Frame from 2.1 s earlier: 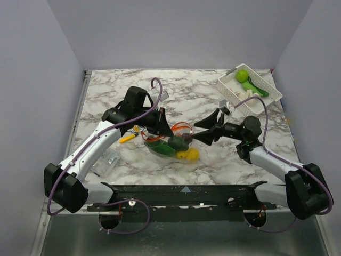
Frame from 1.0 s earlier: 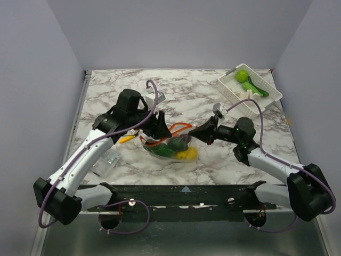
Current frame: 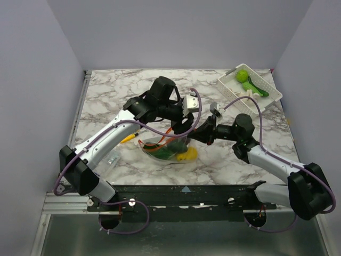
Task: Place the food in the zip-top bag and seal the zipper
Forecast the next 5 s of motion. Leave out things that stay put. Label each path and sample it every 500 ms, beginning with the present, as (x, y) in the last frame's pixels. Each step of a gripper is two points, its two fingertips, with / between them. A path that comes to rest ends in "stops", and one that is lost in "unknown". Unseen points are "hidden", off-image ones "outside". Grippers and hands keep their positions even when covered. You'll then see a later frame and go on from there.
robot's left gripper: (193, 120)/(194, 132) (193, 128)/(193, 130) (192, 128)/(192, 129) (193, 129)/(193, 130) (183, 124)/(186, 135) (184, 122)/(187, 131) (184, 130)/(184, 130) (184, 130)/(184, 130) (183, 132)/(183, 132) (183, 133)/(183, 133) (183, 131)/(184, 135)
robot's right gripper: (188, 135)/(188, 135) (189, 135)/(189, 135) (188, 137)/(189, 133) (186, 132)/(186, 132) (187, 132)/(187, 132) (187, 135)/(187, 135) (186, 133)/(187, 128) (186, 126)/(187, 122) (185, 127)/(185, 127) (183, 131)/(186, 127) (185, 135)/(185, 135)

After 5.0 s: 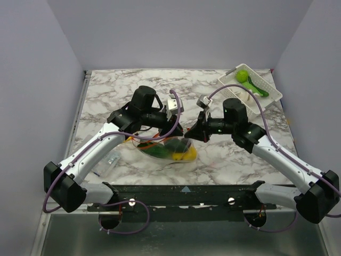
robot's right gripper: (185, 135)/(185, 135) (186, 136)/(186, 136) (184, 128)/(188, 121) (184, 128)/(186, 126) (183, 128)/(184, 127) (181, 128)/(181, 128) (177, 133)/(181, 128) (185, 133)/(187, 131) (183, 131)/(183, 131) stops

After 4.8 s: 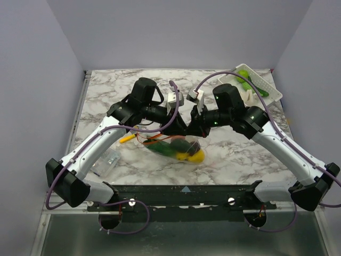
clear zip-top bag with orange zipper and food: (173, 147) (172, 148) (172, 148) (170, 149) (168, 149) (168, 148) (168, 147) (167, 149) (165, 151) stops
robot's left gripper: (187, 129)/(187, 134) (186, 132)/(186, 136) (184, 132)/(184, 133) (178, 135)/(179, 135) (179, 135)/(179, 136) (179, 136)/(179, 137) (178, 130)/(178, 131) (176, 133)/(177, 134) (176, 135)/(176, 136) stops
robot's right gripper: (185, 133)/(185, 133) (185, 133)/(185, 133) (186, 131)/(186, 131) (193, 125)/(193, 125) (184, 140)/(185, 136) (180, 136)/(180, 136) (189, 119)/(189, 119) (191, 121)/(196, 117) (177, 140)/(179, 129) (181, 140)/(183, 127) (177, 144)/(177, 135)

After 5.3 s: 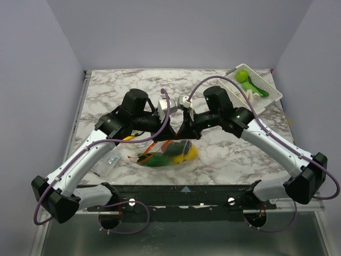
clear zip-top bag with orange zipper and food: (165, 152) (168, 149) (169, 148) (165, 151) (164, 152) (164, 151) (162, 149) (164, 155) (167, 157) (168, 151) (169, 144)
robot's left gripper: (177, 137)/(177, 137) (176, 131)/(176, 132) (171, 135)/(172, 135) (169, 140)/(169, 140) (169, 140)/(170, 141) (169, 137)/(169, 138) (161, 141)/(162, 142) (167, 146)/(167, 146) (173, 146)/(173, 146) (173, 143)/(173, 143) (169, 130)/(170, 130)
robot's right gripper: (176, 137)/(176, 137) (181, 127)/(181, 127) (186, 124)/(186, 124) (181, 130)/(188, 115) (177, 140)/(177, 131) (181, 130)/(181, 130) (202, 120)/(202, 120) (183, 139)/(185, 124) (178, 147)/(177, 135) (174, 140)/(174, 140) (181, 125)/(181, 125)

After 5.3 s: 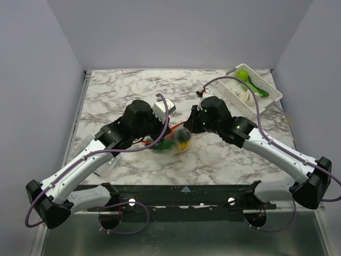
clear zip-top bag with orange zipper and food: (169, 140) (180, 139) (185, 138) (184, 141) (188, 144) (179, 152) (168, 151) (168, 147) (167, 142) (165, 138) (164, 135)
robot's left gripper: (169, 129)/(170, 130) (152, 124)/(165, 134) (165, 131)/(172, 140) (148, 122)/(163, 131) (161, 147)/(169, 153) (183, 149)/(185, 152) (166, 123)/(176, 129) (172, 136)/(173, 136) (164, 118)/(164, 118) (160, 118)/(160, 118) (156, 119)/(156, 119)
robot's right gripper: (187, 123)/(187, 123) (193, 126)/(193, 126) (193, 126)/(193, 126) (196, 128)/(196, 128) (197, 127)/(197, 127) (180, 129)/(180, 129) (175, 134)/(175, 134) (173, 132)/(174, 129) (183, 122)/(195, 119) (172, 138)/(184, 128) (169, 145)/(178, 139)

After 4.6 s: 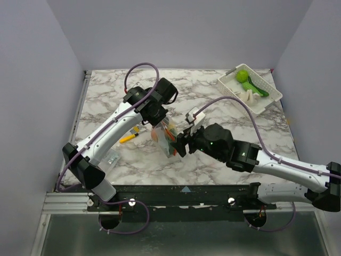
clear zip-top bag with orange zipper and food: (165, 137) (164, 135) (166, 137) (167, 140) (167, 142) (167, 142) (167, 143) (169, 145) (167, 147) (166, 146) (160, 142)
robot's left gripper: (159, 119)/(159, 119) (156, 119)/(156, 119) (146, 128)/(150, 123) (142, 120)/(155, 113) (145, 136)/(152, 126) (134, 141)/(142, 127) (147, 140)/(148, 140) (150, 137)/(150, 137) (152, 135)/(152, 135) (150, 133)/(150, 133) (144, 126)/(144, 126)
robot's right gripper: (171, 142)/(182, 132) (174, 142)/(178, 140) (181, 136)/(181, 136) (182, 139)/(182, 139) (183, 140)/(183, 140) (183, 141)/(183, 141) (182, 142)/(183, 141) (163, 145)/(169, 133) (163, 143)/(166, 138) (165, 139)/(165, 139) (175, 143)/(175, 143)

